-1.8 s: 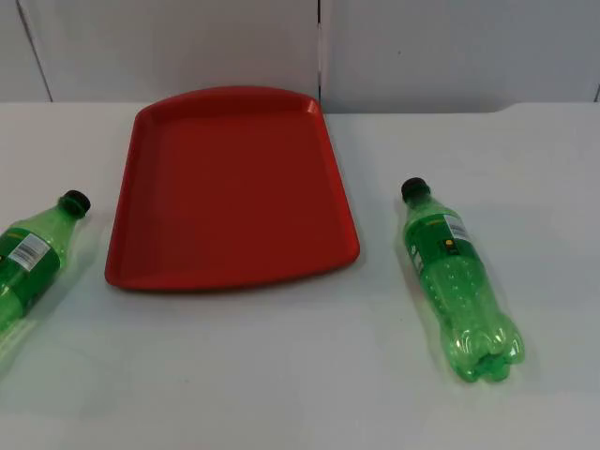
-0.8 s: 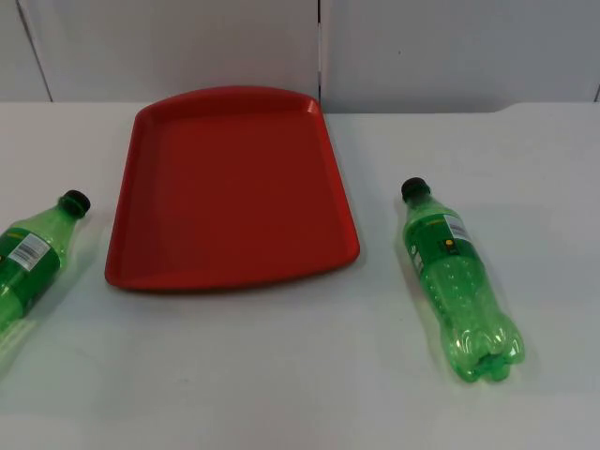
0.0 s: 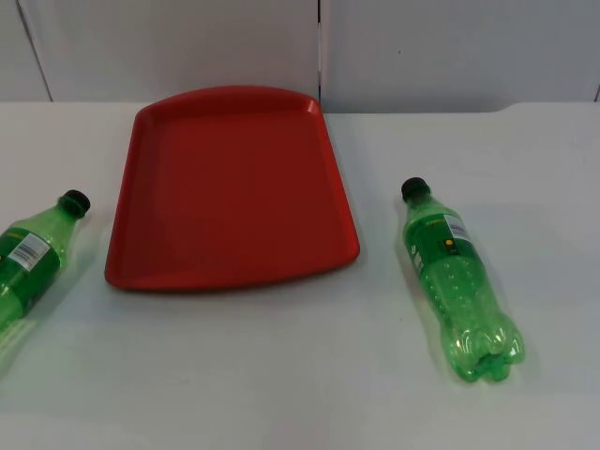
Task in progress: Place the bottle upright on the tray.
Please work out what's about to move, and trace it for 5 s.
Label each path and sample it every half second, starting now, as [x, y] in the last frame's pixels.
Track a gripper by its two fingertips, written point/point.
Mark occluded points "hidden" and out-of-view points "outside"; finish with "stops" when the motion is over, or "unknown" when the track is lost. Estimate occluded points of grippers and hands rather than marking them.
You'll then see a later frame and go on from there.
green plastic bottle: [20, 274] [20, 274] [20, 274] [20, 274] [20, 274] [20, 274] [20, 274] [20, 276] [18, 153] hidden hidden
left gripper: outside outside outside [41, 238]/[0, 202] [48, 261]/[0, 224] [55, 283]/[0, 246] [58, 297]/[0, 258] [46, 300]/[0, 268] [41, 175]/[0, 148] outside outside

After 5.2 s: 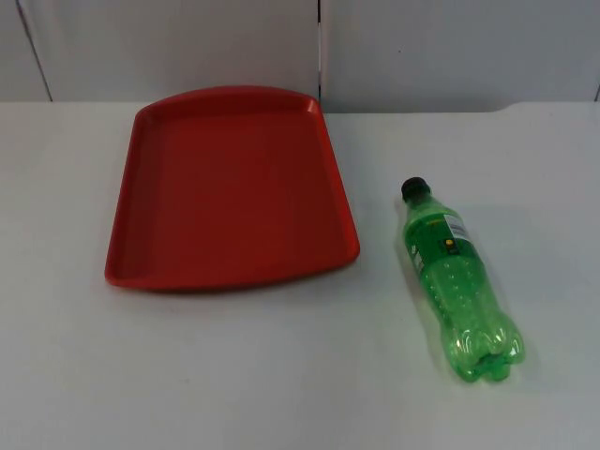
green plastic bottle: hidden hidden hidden hidden hidden hidden hidden hidden hidden [173, 13] [203, 55]
left gripper: outside outside outside outside outside outside outside outside outside [198, 3]/[160, 1] [232, 24]/[192, 15]

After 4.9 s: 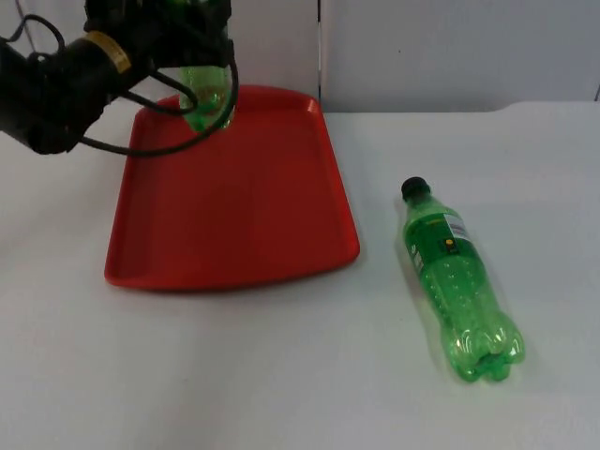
green plastic bottle: [201, 45] [209, 85] [210, 93] [210, 95] stops
left gripper: [230, 13]/[190, 4] [238, 58]/[197, 50] [242, 66]/[196, 56] [255, 71]/[189, 52] [267, 84]/[203, 56] [262, 96]/[205, 61] [242, 102]/[195, 65] outside outside outside outside

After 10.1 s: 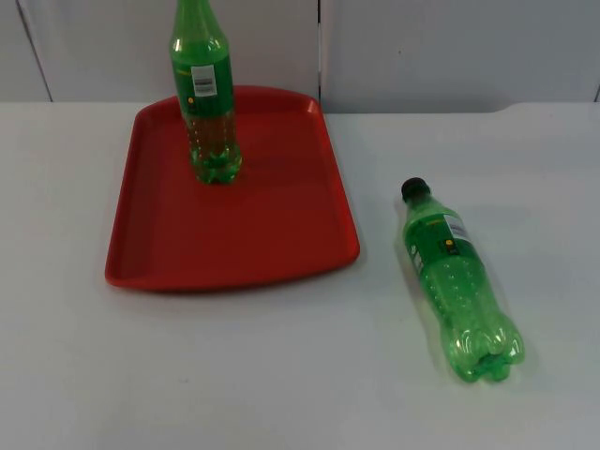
green plastic bottle: [458, 285] [458, 285] [458, 285] [458, 285] [458, 285] [458, 285] [458, 285] [458, 285] [458, 285] [464, 281] [466, 216]
right gripper: outside outside outside outside outside [442, 150]/[551, 133] [417, 213]/[522, 202] [391, 247]/[491, 241] [394, 257]/[489, 253] [415, 258]/[484, 250] [416, 196]/[481, 186]

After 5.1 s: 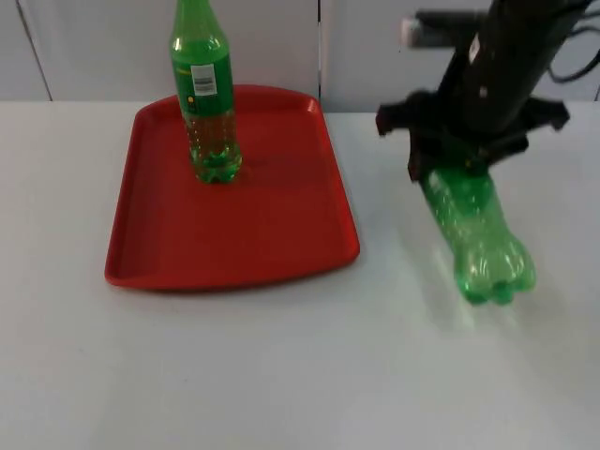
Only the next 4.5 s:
green plastic bottle: [466, 200] [469, 57] [463, 0] [464, 0] [459, 0] [400, 21] [326, 58] [278, 80] [255, 107] [250, 131]
right gripper: [415, 181]/[481, 170] [417, 69]/[489, 60] outside outside outside outside [285, 10]/[340, 5] [238, 42]/[290, 28] [219, 79]/[268, 63] [216, 109]/[262, 93]

